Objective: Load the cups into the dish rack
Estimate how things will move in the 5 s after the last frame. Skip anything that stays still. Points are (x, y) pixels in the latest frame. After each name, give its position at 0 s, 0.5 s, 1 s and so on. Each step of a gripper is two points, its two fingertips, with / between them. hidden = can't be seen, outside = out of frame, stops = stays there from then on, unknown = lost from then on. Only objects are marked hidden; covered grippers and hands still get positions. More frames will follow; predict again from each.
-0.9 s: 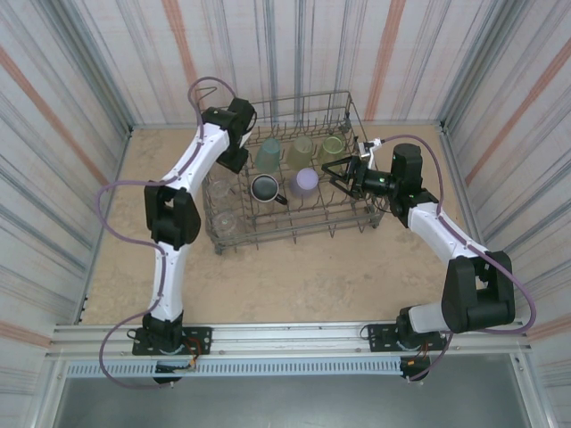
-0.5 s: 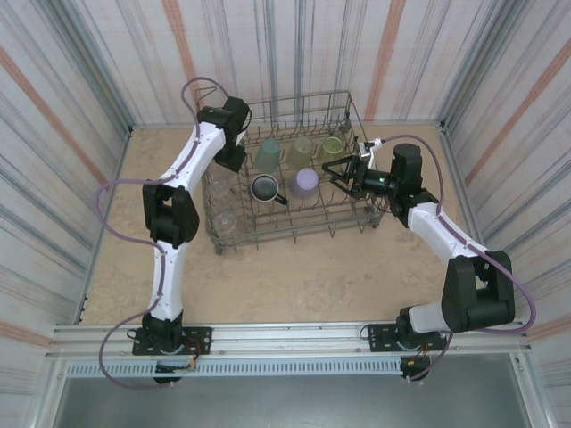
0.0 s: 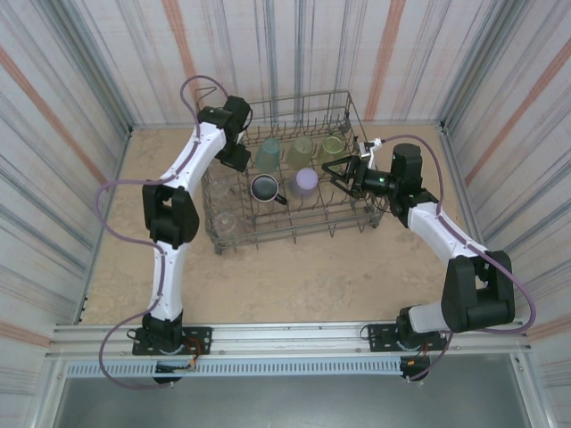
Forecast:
robot's left gripper: (208, 156)/(236, 167) (210, 149)/(240, 158) (209, 124)/(242, 129) (193, 133)/(227, 132) (152, 161)/(184, 148) (146, 190)/(177, 175) (153, 208)/(183, 196) (151, 210)/(182, 199) (156, 211)/(186, 203) (148, 210)/(178, 200) (166, 202)/(196, 199)
robot's right gripper: (323, 167)/(330, 179) (323, 167)/(331, 180) (324, 168)/(333, 181) (340, 156)/(350, 168) (372, 152)/(392, 166) (403, 166)/(429, 182) (405, 181)/(434, 194) (392, 175)/(423, 184) (390, 171)/(422, 178) stops

